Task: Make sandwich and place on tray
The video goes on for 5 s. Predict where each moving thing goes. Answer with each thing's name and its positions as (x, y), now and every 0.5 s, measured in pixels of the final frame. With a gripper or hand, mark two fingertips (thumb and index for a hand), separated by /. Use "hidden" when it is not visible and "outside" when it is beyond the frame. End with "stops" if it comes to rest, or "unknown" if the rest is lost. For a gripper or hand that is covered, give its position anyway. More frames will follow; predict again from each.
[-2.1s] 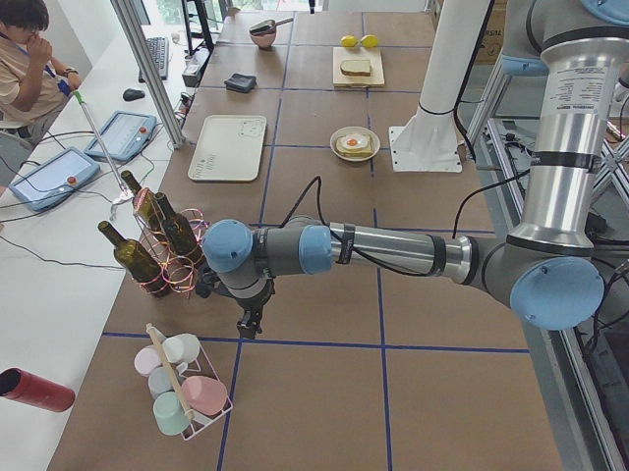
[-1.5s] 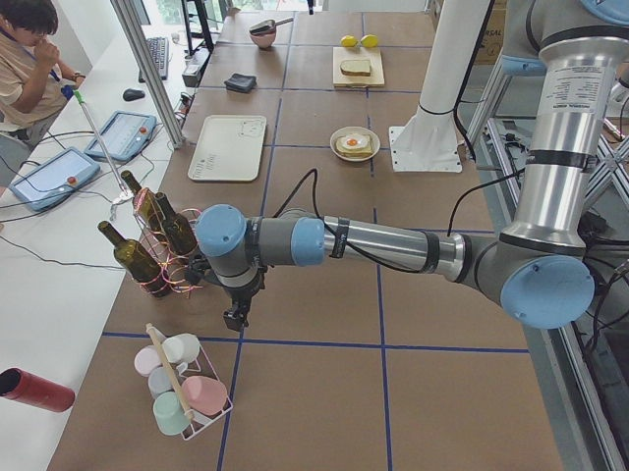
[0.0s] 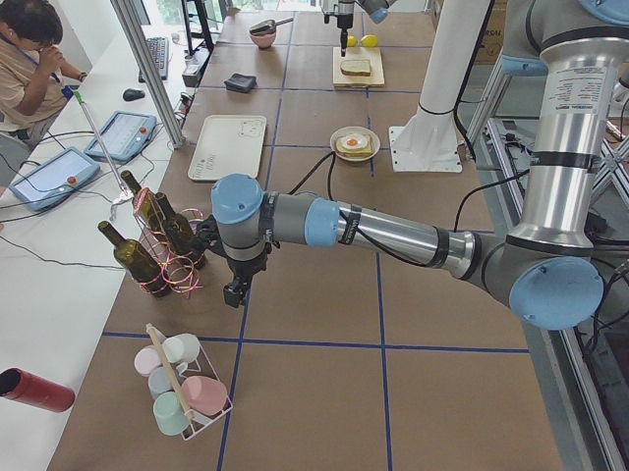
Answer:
plain bread slice: (356, 67) (356, 67) (356, 67) (356, 67) (356, 67) (356, 67) (353, 82) (350, 97) (350, 112) (352, 127) (353, 135)
hand on the left: (46, 48)/(53, 46) (49, 51)/(56, 49) (53, 59)/(60, 58) (60, 76)/(67, 77) (65, 86)/(71, 90) (64, 86)/(71, 90) (64, 86)/(71, 90) (64, 86)/(71, 90) (64, 86)/(71, 90) (64, 86)/(71, 90) (56, 72)/(62, 73)
robot's right gripper: (339, 57)/(339, 52) (350, 61)/(351, 57) (352, 63)/(353, 60) (353, 64)/(354, 60) (353, 63)/(354, 62) (353, 63)/(354, 62) (352, 63)/(352, 63) (347, 82)/(347, 82) (350, 114)/(350, 114) (352, 127)/(352, 127) (352, 130)/(352, 130)

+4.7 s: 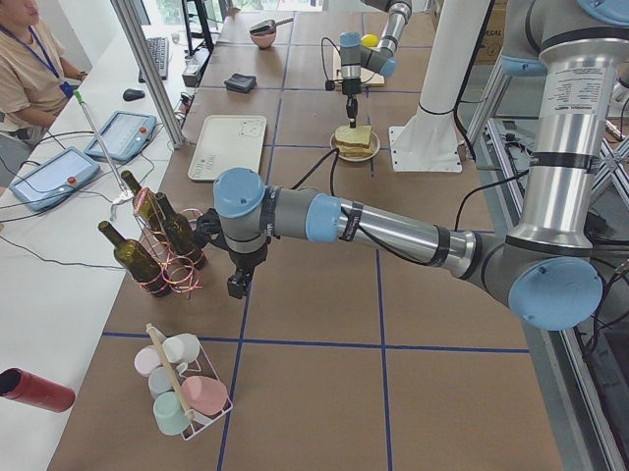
plain bread slice: (353, 134) (353, 135) (353, 136) (353, 136) (353, 136) (353, 136) (353, 136) (353, 136) (353, 136) (350, 129) (347, 120)
round white plate: (355, 144) (355, 144) (355, 144) (355, 144) (355, 144) (355, 144) (355, 144) (355, 144) (355, 144) (352, 136) (349, 127)
bread slice with fried egg: (354, 144) (354, 144) (354, 144) (354, 144) (354, 144) (354, 144) (354, 144) (354, 144) (354, 144) (351, 136) (348, 127)
hand on the left: (64, 86)/(71, 90) (49, 61)/(55, 59) (35, 35)/(40, 28) (24, 15)/(28, 4) (26, 15)/(30, 4) (28, 15)/(32, 4) (30, 15)/(34, 5) (32, 18)/(36, 8) (35, 19)/(40, 9) stops
robot's left gripper: (244, 293)/(261, 261) (244, 293)/(261, 261) (253, 277)/(269, 247) (282, 223)/(293, 196) (330, 178)/(333, 154) (357, 167)/(355, 150) (357, 166)/(355, 154) (360, 169)/(358, 159) (362, 166)/(361, 159) (362, 163)/(362, 158) (362, 154)/(362, 153)
robot's right gripper: (352, 129)/(353, 129) (351, 130)/(352, 129) (348, 127)/(351, 123) (346, 118)/(351, 114) (337, 94)/(343, 91) (331, 88)/(337, 85) stops

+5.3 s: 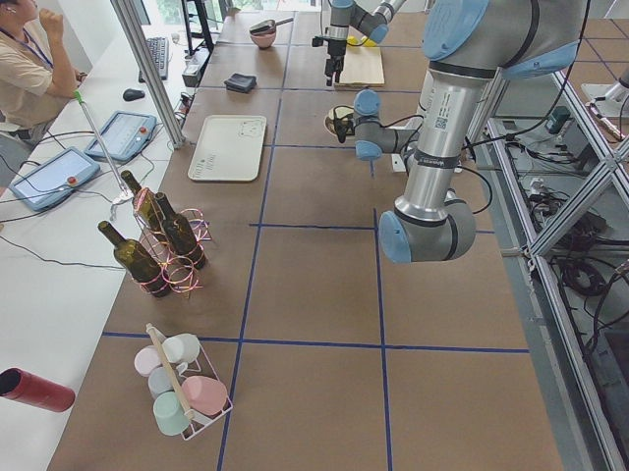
plain bread slice: (345, 116) (299, 116) (255, 116) (237, 126) (225, 132) stops
round white plate: (348, 123) (303, 124) (260, 125) (241, 135) (229, 141) stops
bread slice with fried egg: (347, 123) (302, 123) (258, 124) (240, 134) (228, 140) stops
hand on the left: (40, 21)/(41, 11) (53, 30)/(59, 26) (65, 39)/(77, 41) stops
robot's left gripper: (361, 143)/(360, 142) (334, 130)/(333, 129) (288, 132)/(288, 132) (260, 143)/(259, 142) (252, 150)/(251, 149) (252, 152)/(246, 146) (254, 143)/(248, 135) (274, 149)/(270, 140) (277, 199)/(278, 189) (262, 262)/(268, 251) (277, 308)/(283, 294)
robot's right gripper: (329, 88)/(336, 85) (331, 72)/(338, 71) (333, 56)/(338, 55) (333, 54)/(338, 53) (333, 54)/(338, 53) (333, 55)/(338, 54) (332, 54)/(337, 53) (326, 43)/(332, 43) (319, 30)/(322, 28) (314, 13)/(315, 7) outside

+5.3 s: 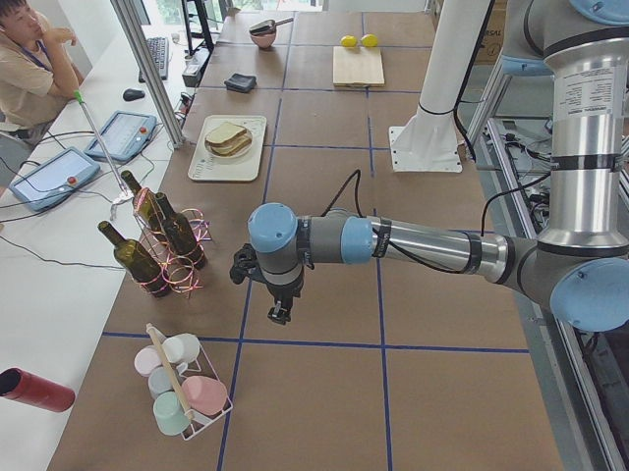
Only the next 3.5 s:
hand on the left: (64, 39)/(76, 42) (65, 40)/(77, 43) (67, 41)/(79, 44) (69, 41)/(81, 45) (71, 44)/(83, 48) (73, 62)/(83, 68) (74, 80)/(84, 87) (76, 97)/(85, 106)
robot's left gripper: (287, 318)/(296, 296) (292, 324)/(305, 291) (275, 329)/(290, 294) (256, 334)/(272, 299) (267, 335)/(279, 299) (267, 333)/(279, 297) (266, 328)/(278, 292) (264, 322)/(272, 286)

